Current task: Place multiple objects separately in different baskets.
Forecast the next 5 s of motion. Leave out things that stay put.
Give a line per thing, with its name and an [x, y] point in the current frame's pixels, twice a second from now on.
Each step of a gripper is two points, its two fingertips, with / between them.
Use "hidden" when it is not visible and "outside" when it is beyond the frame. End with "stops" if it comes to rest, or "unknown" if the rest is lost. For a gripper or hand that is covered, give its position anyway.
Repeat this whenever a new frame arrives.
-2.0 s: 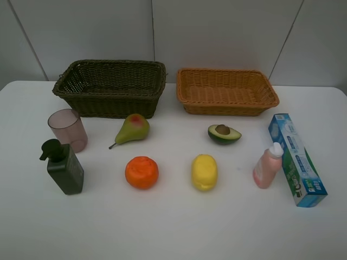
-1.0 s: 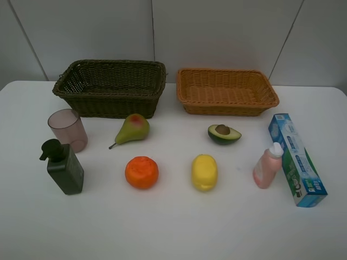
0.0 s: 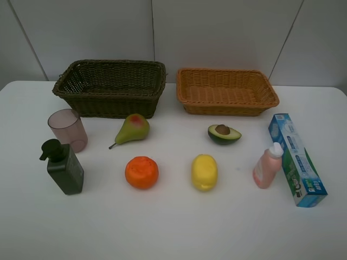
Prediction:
black robot gripper: outside outside outside [310, 101]/[343, 99] [294, 122]/[335, 117] [284, 133]/[325, 130] [275, 143]/[314, 142] [270, 149]/[306, 149] [273, 148]/[304, 147] [284, 149]/[300, 145] [284, 149]/[300, 145]

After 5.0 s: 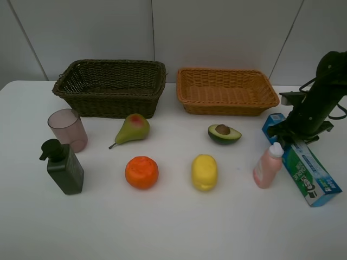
blue and green toothpaste box: [300, 159] [300, 158] [308, 148] [307, 119] [269, 86] [214, 58] [167, 38] [145, 38] [123, 39] [121, 43] [123, 54]
black robot gripper: [284, 149]/[300, 145] [284, 149]/[300, 144] [288, 141]/[306, 134] [283, 115]/[303, 107] [247, 86]/[266, 78] [197, 62]/[213, 54] [154, 43]/[169, 36] [135, 41]/[150, 36] [117, 38]/[131, 37] [116, 45]/[130, 43] [117, 60]/[132, 58]

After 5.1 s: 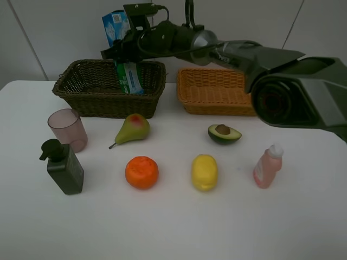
blue and green toothpaste box: [124, 56] [124, 57] [121, 60] [96, 71] stops
black robot gripper: [118, 63]/[132, 60] [118, 63]/[133, 61] [118, 63]/[138, 60] [114, 62]/[144, 56] [115, 54]/[145, 45] [119, 46]/[149, 34] [136, 39]/[170, 23] [158, 43]/[194, 25] [173, 51]/[211, 34] [188, 60]/[228, 44] [225, 91]/[270, 79]

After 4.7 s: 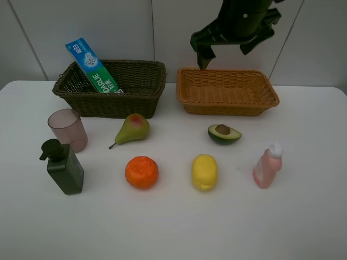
pink bottle with white cap: [268, 167] [268, 167] [268, 167] [268, 167] [268, 167] [266, 167] [264, 168] [265, 163] [266, 137] [263, 90] [258, 60]
black robot gripper: [203, 69]/[245, 54] [243, 107]/[290, 98] [250, 141]/[297, 138] [249, 152]/[295, 151] [247, 164]/[293, 164] [253, 169]/[285, 169] [259, 170]/[279, 169] [260, 165]/[280, 165] [261, 139]/[282, 138] [258, 92]/[279, 90] [253, 61]/[272, 58]

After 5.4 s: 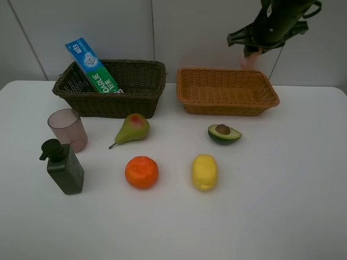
pink bottle with white cap: [252, 54] [259, 72] [225, 62] [191, 52] [164, 51] [144, 58] [135, 78] [132, 82] stops
black robot gripper: [246, 56]/[262, 53] [253, 75]/[268, 73] [219, 65]/[234, 63] [186, 54]/[201, 53] [159, 52]/[174, 52] [140, 60]/[155, 60] [129, 60]/[171, 61] [127, 63]/[175, 63] [129, 58]/[178, 54] [147, 57]/[197, 47] [189, 87]/[228, 73]

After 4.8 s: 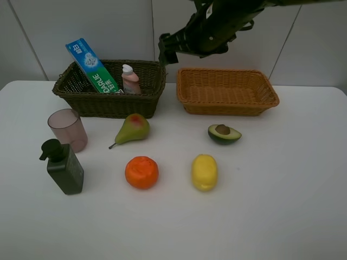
avocado half: [224, 134] [224, 134] [224, 134] [224, 134] [220, 135] [216, 135] [216, 136] [218, 136] [216, 136] stops
black robot gripper: [165, 65]/[214, 54] [203, 105]/[236, 90] [213, 130]/[239, 114] [212, 143]/[236, 127] [209, 146]/[232, 131] [206, 150]/[228, 134] [204, 149]/[228, 134] [201, 146]/[230, 133] [203, 142]/[227, 134] stops

